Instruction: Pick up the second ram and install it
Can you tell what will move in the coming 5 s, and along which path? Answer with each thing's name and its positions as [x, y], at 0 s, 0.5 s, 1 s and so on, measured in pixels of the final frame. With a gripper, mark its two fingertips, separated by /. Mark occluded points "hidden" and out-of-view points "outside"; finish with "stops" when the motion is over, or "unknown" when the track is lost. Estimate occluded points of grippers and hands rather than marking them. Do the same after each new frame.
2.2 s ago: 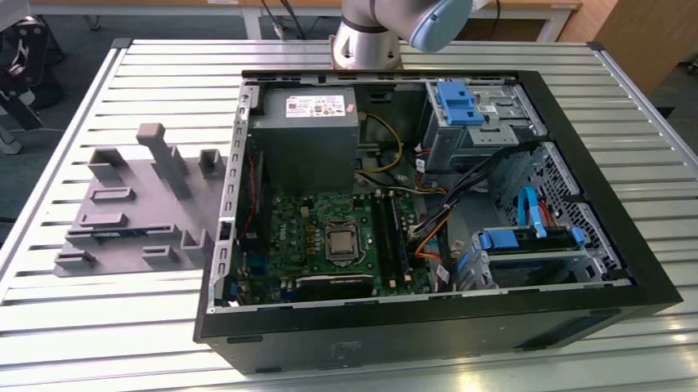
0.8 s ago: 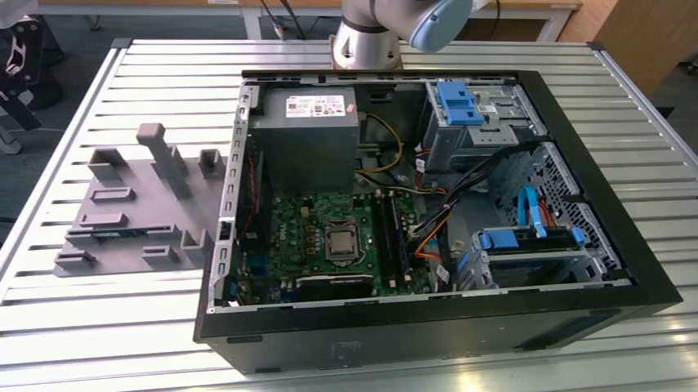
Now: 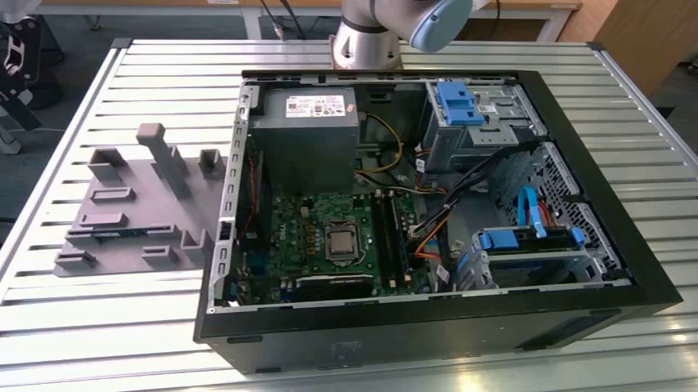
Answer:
gripper: [38, 131]/[38, 131] [38, 131]/[38, 131] [38, 131]/[37, 132] [38, 132]/[38, 132] [38, 133]/[38, 133] [39, 134]/[38, 134] [40, 136]/[40, 136] [44, 136]/[40, 141] [48, 135]/[40, 145] [50, 134]/[40, 149] [51, 136]/[42, 151]

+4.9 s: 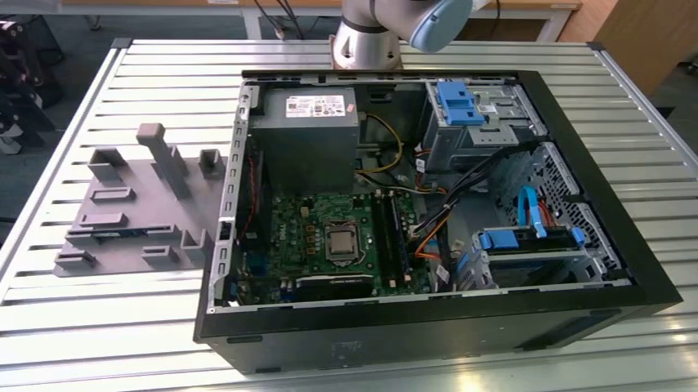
gripper: [51, 136]/[42, 150] [54, 140]/[46, 155] [58, 147]/[50, 161] [61, 152]/[53, 167] [62, 154]/[54, 168] [62, 154]/[55, 169] [64, 160]/[57, 174] [67, 166]/[61, 180] [71, 170]/[65, 185] [74, 175]/[68, 189] [78, 178]/[71, 192]

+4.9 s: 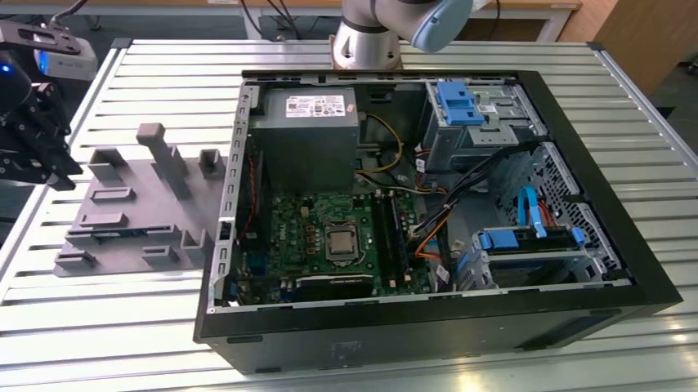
gripper: [77, 178]/[71, 192] [81, 182]/[74, 196] [84, 187]/[78, 201] [86, 194]/[80, 208] [86, 194]/[80, 209] [87, 194]/[80, 209] [90, 195]/[82, 213] [94, 199]/[85, 218] [96, 205]/[88, 224] [100, 209]/[92, 227] [103, 212]/[95, 230]

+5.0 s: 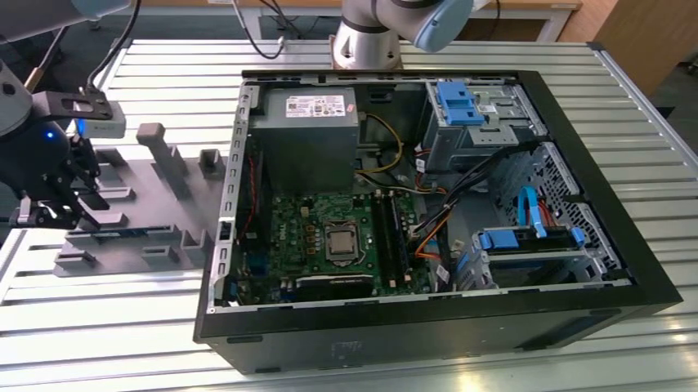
gripper: [103, 212]/[95, 230] [103, 212]/[95, 230] [103, 212]/[95, 230] [103, 212]/[96, 231] [106, 215]/[99, 234] [109, 218]/[102, 236] [112, 221]/[105, 239] [114, 223]/[107, 241] [114, 227]/[109, 240] stops

